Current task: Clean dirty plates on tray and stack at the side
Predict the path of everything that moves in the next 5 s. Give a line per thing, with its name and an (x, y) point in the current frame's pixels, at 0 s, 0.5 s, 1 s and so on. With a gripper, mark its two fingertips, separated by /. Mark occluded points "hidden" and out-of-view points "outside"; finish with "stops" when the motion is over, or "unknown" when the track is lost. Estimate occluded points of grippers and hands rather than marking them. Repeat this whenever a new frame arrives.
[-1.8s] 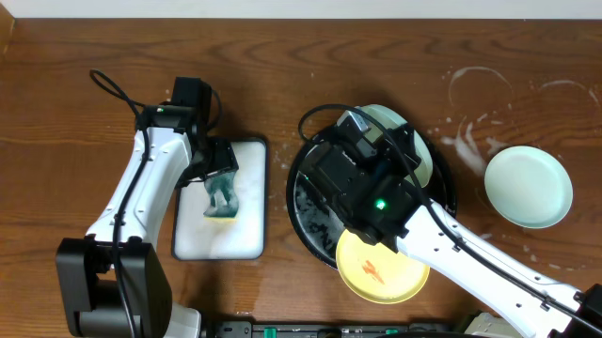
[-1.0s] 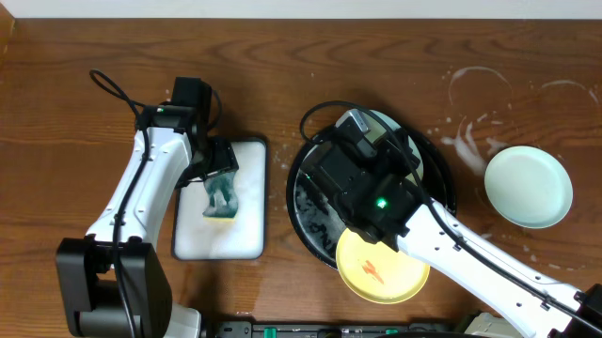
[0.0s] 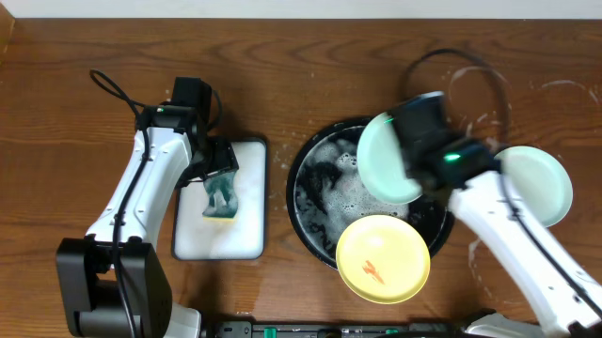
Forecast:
pale green plate: (394, 158) (505, 139) (519, 177) (530, 187) stops
yellow plate: (383, 259) (383, 259) (383, 259) (383, 259) (383, 259) (376, 226) (369, 199) (372, 207) (373, 207) (374, 200) (377, 191)
robot's left gripper: (191, 177)/(226, 165) (191, 177)/(226, 165) (191, 177)/(226, 165) (191, 177)/(226, 165) (191, 177)/(226, 165) (191, 177)/(226, 165) (191, 177)/(226, 165) (191, 177)/(226, 165) (191, 177)/(226, 164) (191, 176)/(226, 163) (206, 191)/(226, 183)
robot's right gripper: (437, 145)/(437, 145) (550, 164)/(550, 164) (555, 194)/(567, 212) (517, 166)/(532, 180) (417, 230)/(437, 233) (418, 227)/(418, 227) (412, 197)/(412, 197) (403, 183)/(420, 180) (405, 191)/(407, 191) (418, 183)/(418, 183) (419, 182)/(419, 182)

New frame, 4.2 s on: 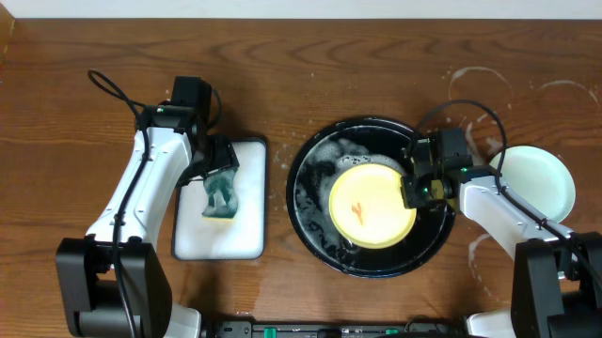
yellow plate: (373, 206) (375, 197) (378, 188) stops
green and yellow sponge: (221, 195) (222, 195) (223, 194) (222, 195) (222, 196) (223, 191) (227, 182) (282, 153) (348, 170) (364, 178) (362, 176)
robot's left gripper: (191, 175)/(226, 162) (196, 174)/(225, 163) (219, 184)/(222, 183) (199, 202)/(232, 189) (206, 194)/(233, 185) (226, 192)/(228, 191) (223, 175)/(226, 175) (260, 161)/(263, 160) (364, 171)/(367, 171) (362, 182)/(365, 182) (355, 176)/(358, 176)
robot's right gripper: (408, 189)/(408, 189) (419, 182)/(419, 182) (419, 183)/(419, 183) (419, 183)/(419, 183) stops

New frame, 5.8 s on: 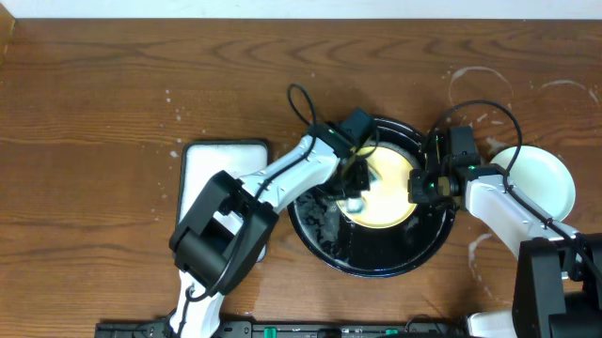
yellow plate: (378, 187) (378, 183) (377, 182) (376, 183) (375, 183) (374, 183) (376, 184) (376, 184) (379, 184) (380, 179) (382, 174)
green and yellow sponge: (359, 189) (378, 172) (373, 167) (363, 165) (331, 164) (268, 166) (215, 194) (215, 203) stops
robot's left gripper: (352, 194)/(355, 194) (372, 171)/(374, 171) (384, 199)/(387, 198) (348, 169)/(351, 169) (335, 158)/(338, 158) (268, 160)/(271, 160) (209, 193)/(212, 192) (196, 202)/(223, 190) stops
robot's right gripper: (415, 188)/(415, 188) (417, 189)/(417, 189) (417, 188)/(417, 188) (417, 188)/(417, 188) (415, 187)/(415, 187) (415, 187)/(415, 187) (418, 188)/(418, 188) (423, 172)/(423, 172) (419, 182)/(427, 183) (413, 184)/(413, 184) (425, 166)/(425, 166)

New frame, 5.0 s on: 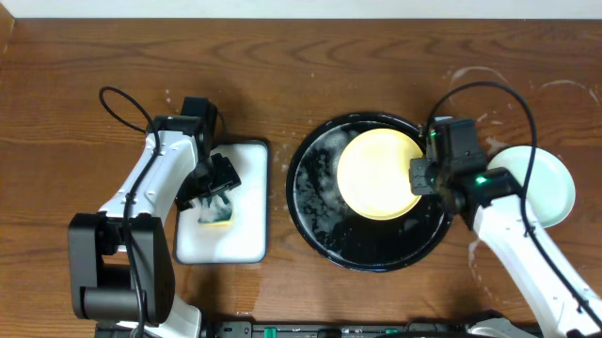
yellow plate: (382, 174) (384, 157) (382, 148) (383, 149) stops
robot's right gripper: (425, 166)/(425, 166) (421, 147)/(421, 147) (403, 139)/(403, 139) (401, 139)/(401, 139) (397, 139)/(397, 139) (400, 140)/(400, 140) stops

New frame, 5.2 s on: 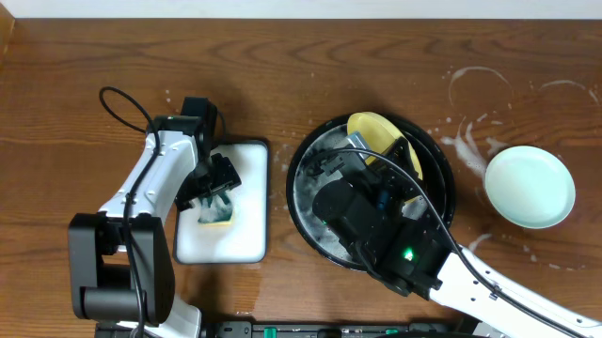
yellow plate: (385, 153) (401, 151) (422, 149) (477, 164) (530, 186) stops
robot's right gripper: (401, 141)/(401, 141) (403, 142)/(403, 142) (458, 146)/(458, 146) (555, 172)/(555, 172) (564, 199)/(574, 213) (465, 153)/(486, 159) (386, 173)/(426, 167) (421, 181)/(475, 159) (419, 206)/(470, 191) (413, 202)/(463, 189) (414, 202)/(463, 189)

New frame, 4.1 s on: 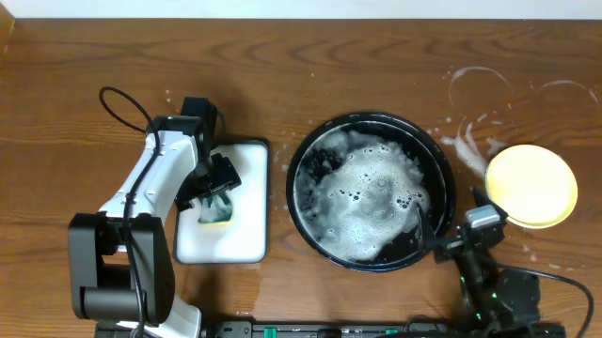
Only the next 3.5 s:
robot's left gripper: (193, 204)/(227, 188) (193, 204)/(227, 188) (193, 204)/(227, 188) (196, 182)/(230, 166) (159, 192)/(199, 182) (164, 196)/(202, 187) stops

